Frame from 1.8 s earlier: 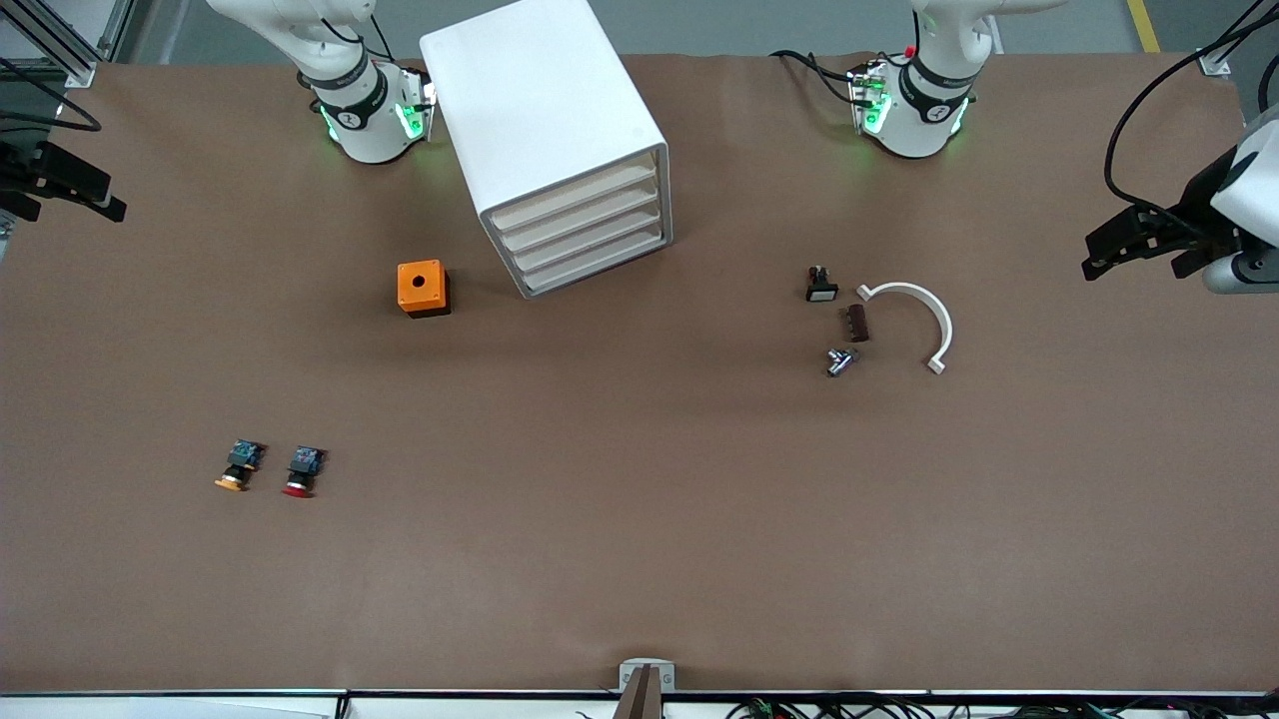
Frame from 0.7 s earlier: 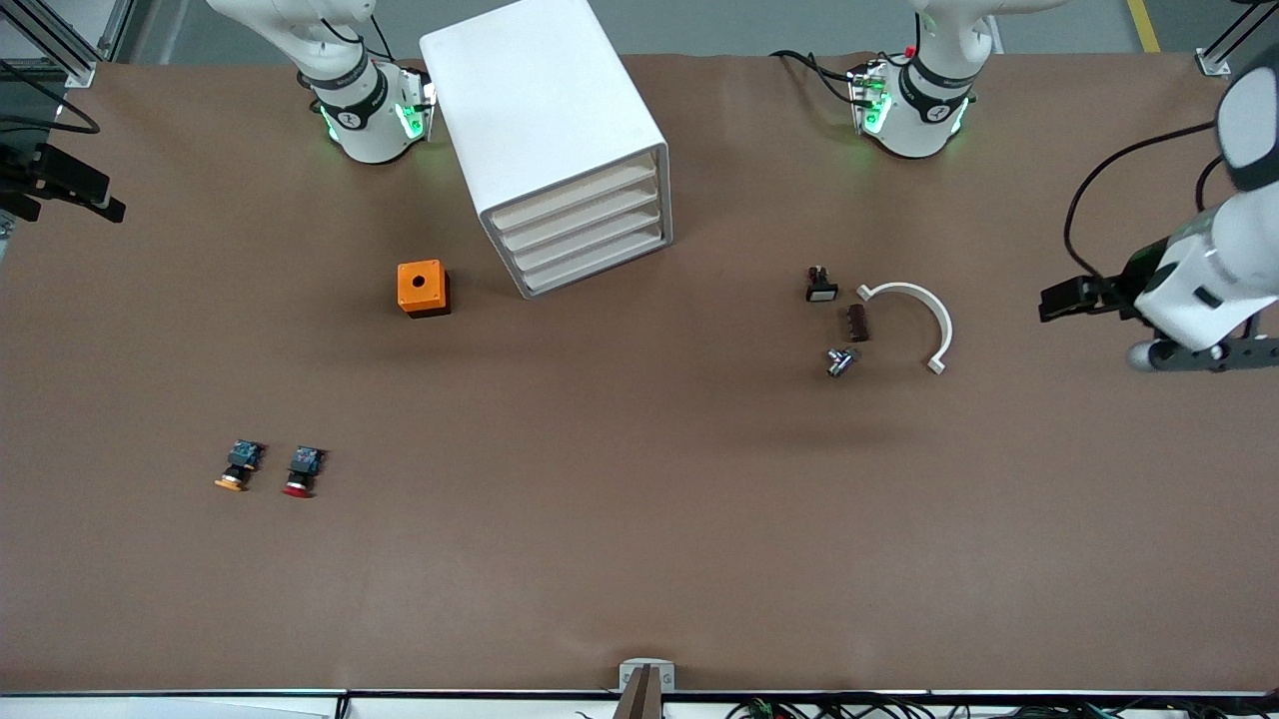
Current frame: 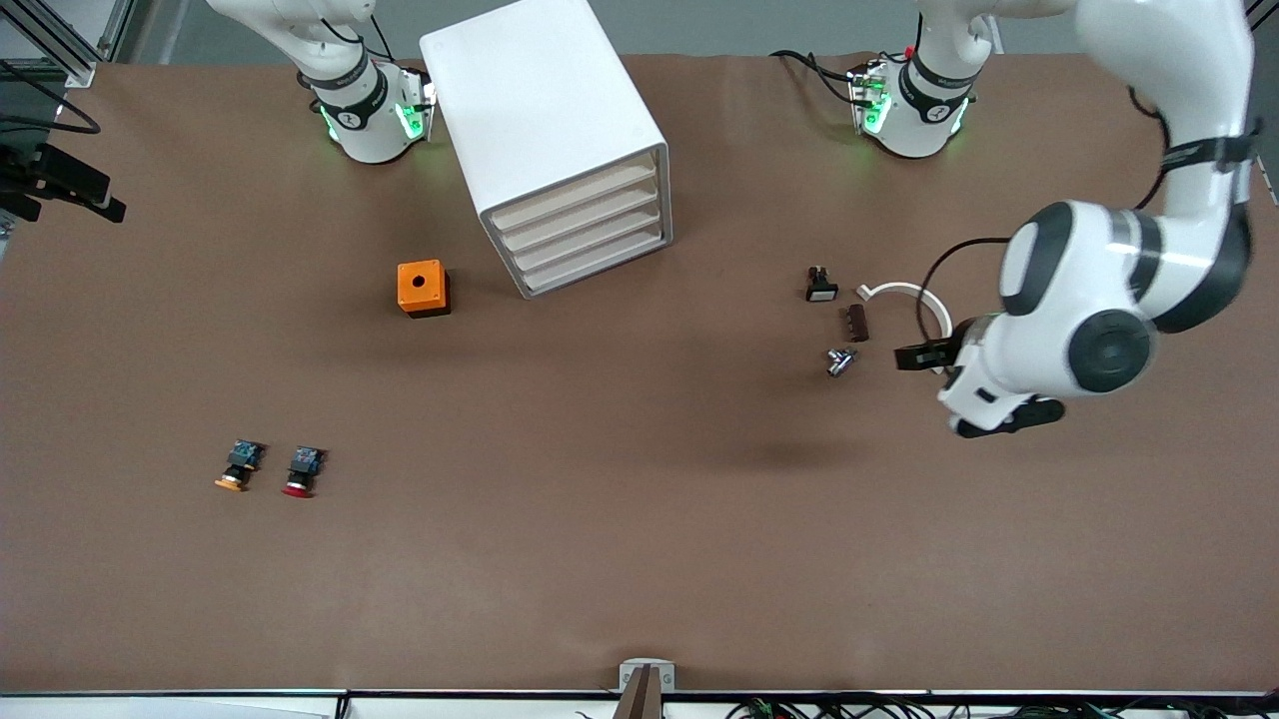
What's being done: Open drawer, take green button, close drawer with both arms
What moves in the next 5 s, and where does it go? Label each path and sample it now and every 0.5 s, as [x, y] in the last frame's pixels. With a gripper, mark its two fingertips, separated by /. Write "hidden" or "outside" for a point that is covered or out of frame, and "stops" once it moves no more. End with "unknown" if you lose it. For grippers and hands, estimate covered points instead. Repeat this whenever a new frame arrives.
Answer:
robot's left gripper: [905, 355]/[967, 341] [809, 370]/[859, 338] [736, 366]/[768, 317] [682, 340]/[700, 288] [668, 315]/[679, 274] [651, 286]/[656, 251] [638, 274]/[640, 248] [627, 256]/[628, 233] [617, 230]/[618, 209] [618, 211]/[619, 204] [625, 222]/[625, 219]
robot's right gripper: [41, 214]/[120, 215] [41, 214]/[120, 215] [37, 218]/[117, 219] [31, 219]/[112, 220] [27, 220]/[109, 221] [30, 221]/[111, 222] [33, 226]/[115, 227] [54, 284]/[132, 283] [67, 310]/[143, 310] [91, 325]/[163, 325] [148, 312]/[214, 331]

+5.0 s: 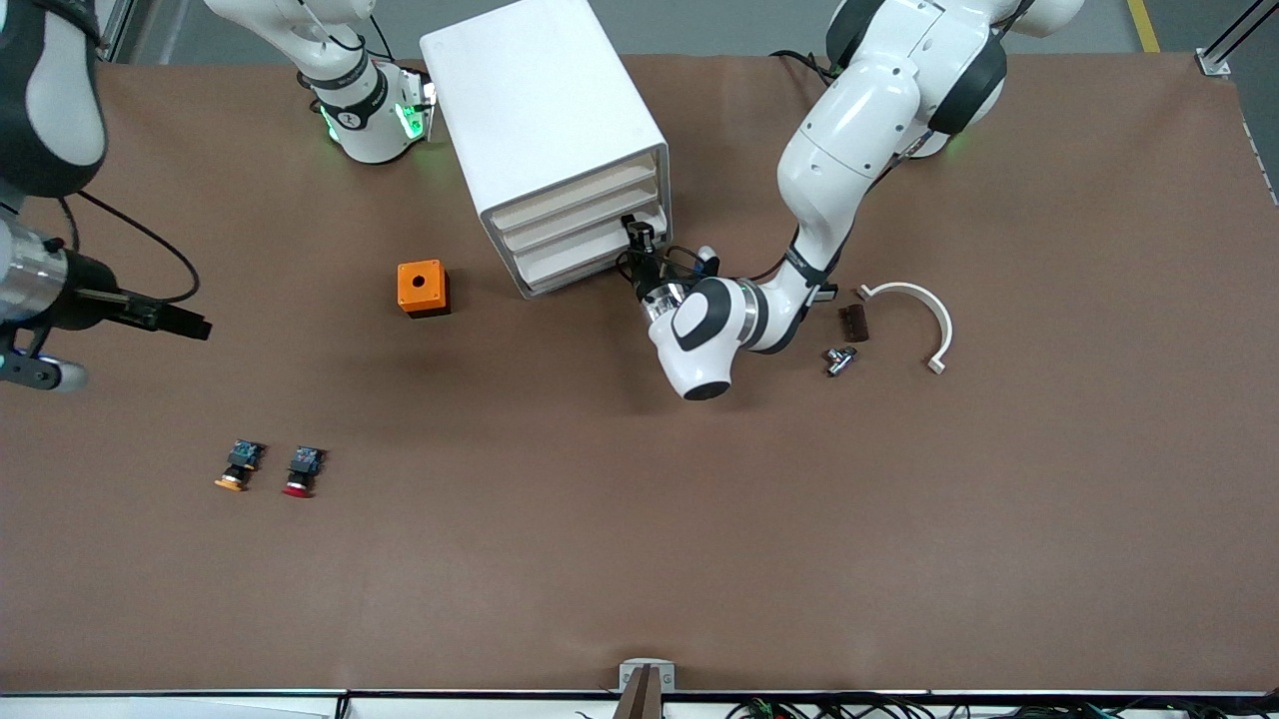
white drawer: [564, 200] [580, 232] [594, 261] [600, 274] stops
green push button: hidden [588, 248] [602, 276] [608, 288] [608, 288] [608, 288] [608, 288] [608, 288] [608, 288] [592, 299] [513, 353]
robot's left gripper: [625, 221]/[625, 217] [639, 265]/[639, 261] [655, 313]/[655, 306] [653, 328]/[652, 303] [646, 359]/[658, 312] [661, 370]/[691, 319] [680, 380]/[721, 335] [678, 400]/[724, 362] [673, 396]/[720, 366] stops
robot's right gripper: [141, 314]/[207, 331] [257, 289]/[315, 322] [366, 279]/[421, 312] [488, 266]/[538, 298] [557, 265]/[602, 297] [576, 263]/[617, 294] [587, 261]/[626, 291] [587, 266]/[622, 294] [597, 275]/[618, 291] [600, 283]/[617, 297] [517, 335]/[539, 347]

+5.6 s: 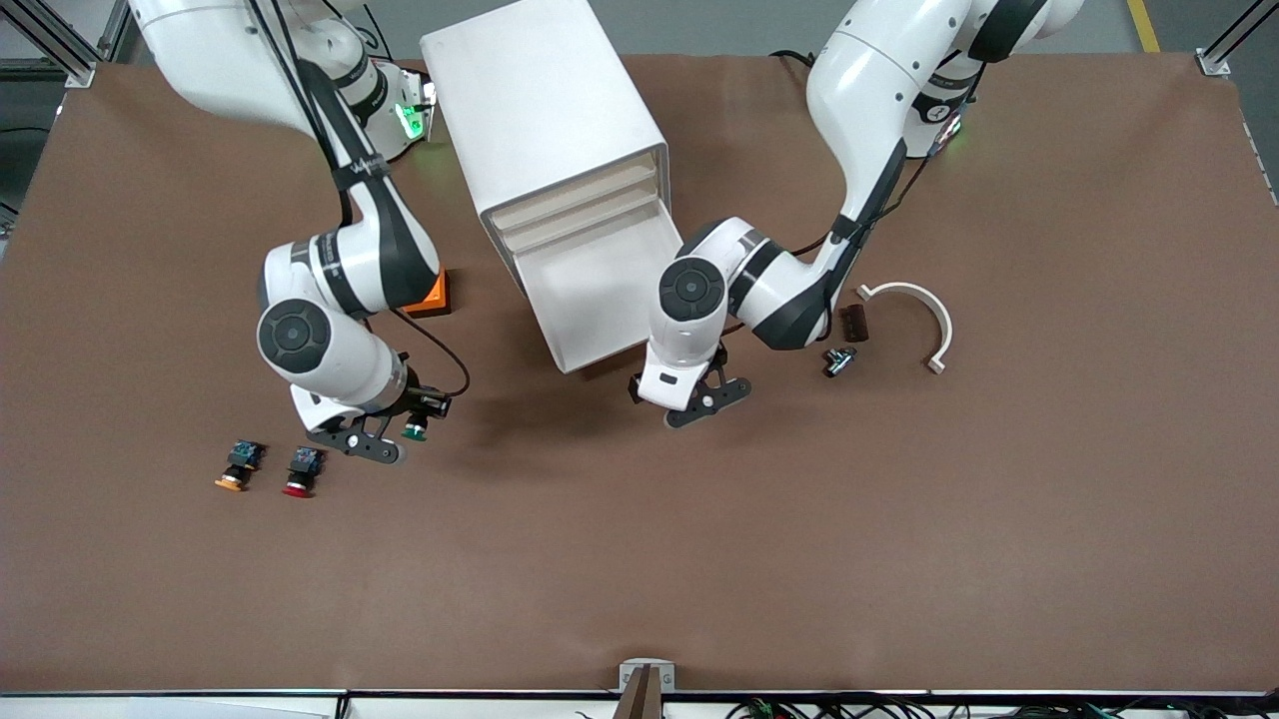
white drawer: [600, 274] [600, 274] [600, 274] [590, 255] [575, 223] [560, 192] stops
green push button: [418, 419] [385, 446] [364, 462] stops
robot's left gripper: [650, 397]/[699, 374] [632, 384]/[681, 364] [612, 373]/[662, 355] [594, 345]/[643, 328] [584, 309]/[632, 292] [571, 275]/[619, 258] [563, 264]/[610, 247] [562, 263]/[609, 246] [576, 297]/[624, 279] [633, 288]/[694, 282] [706, 284]/[771, 292]
robot's right gripper: [414, 404]/[437, 411] [378, 438]/[401, 441] [351, 452]/[374, 454] [346, 462]/[369, 465] [346, 464]/[368, 466] [355, 462]/[379, 465] [330, 464]/[382, 470] [269, 442]/[330, 444] [171, 385]/[238, 388] [90, 316]/[164, 320] [93, 319]/[167, 323]

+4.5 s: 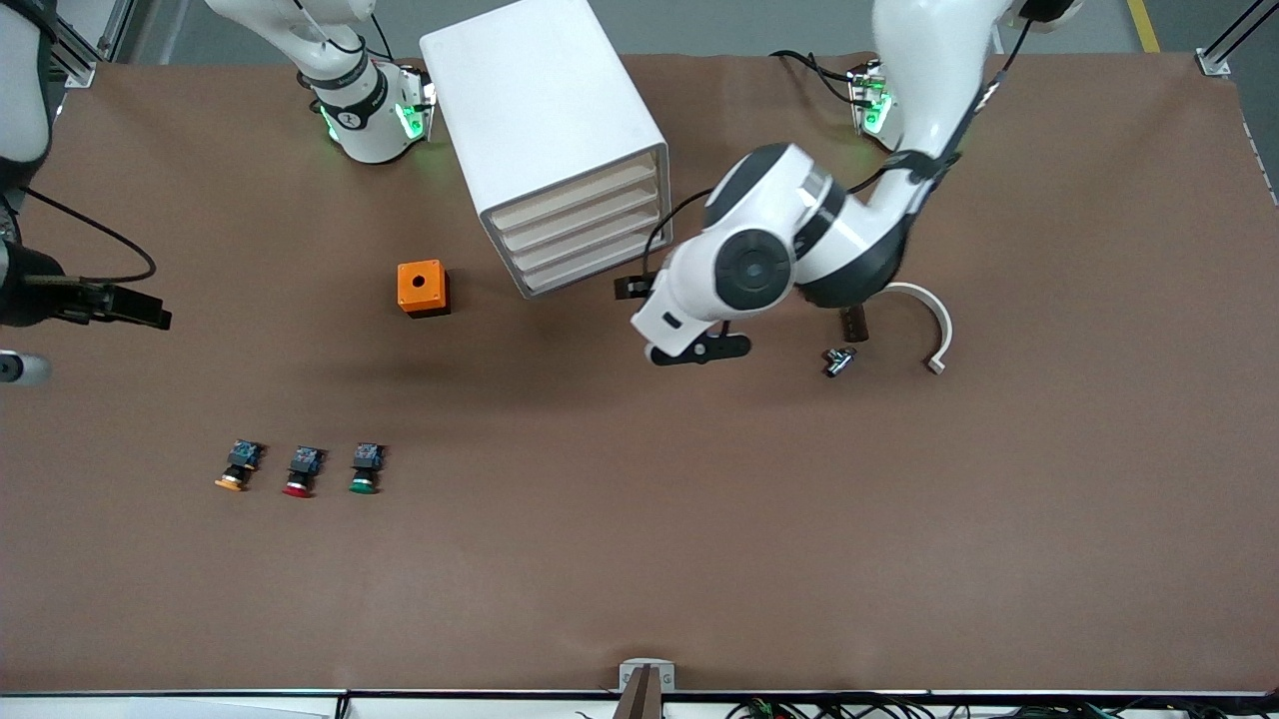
robot's left gripper: [628, 290]/[687, 283] [702, 284]/[766, 291] [765, 273]/[830, 286] [811, 283]/[877, 289] [903, 271]/[972, 274] [1015, 235]/[1088, 239] [1025, 264]/[1098, 266] [1053, 289]/[1127, 290] [1093, 294]/[1170, 293] stops
robot's right gripper: [93, 319]/[167, 323] [93, 319]/[167, 323] [47, 295]/[129, 299] [35, 277]/[118, 281] [24, 248]/[109, 250] [48, 222]/[128, 229] [58, 214]/[137, 221] [54, 212]/[133, 218] [51, 209]/[130, 216] [44, 206]/[124, 213] [40, 204]/[120, 211]

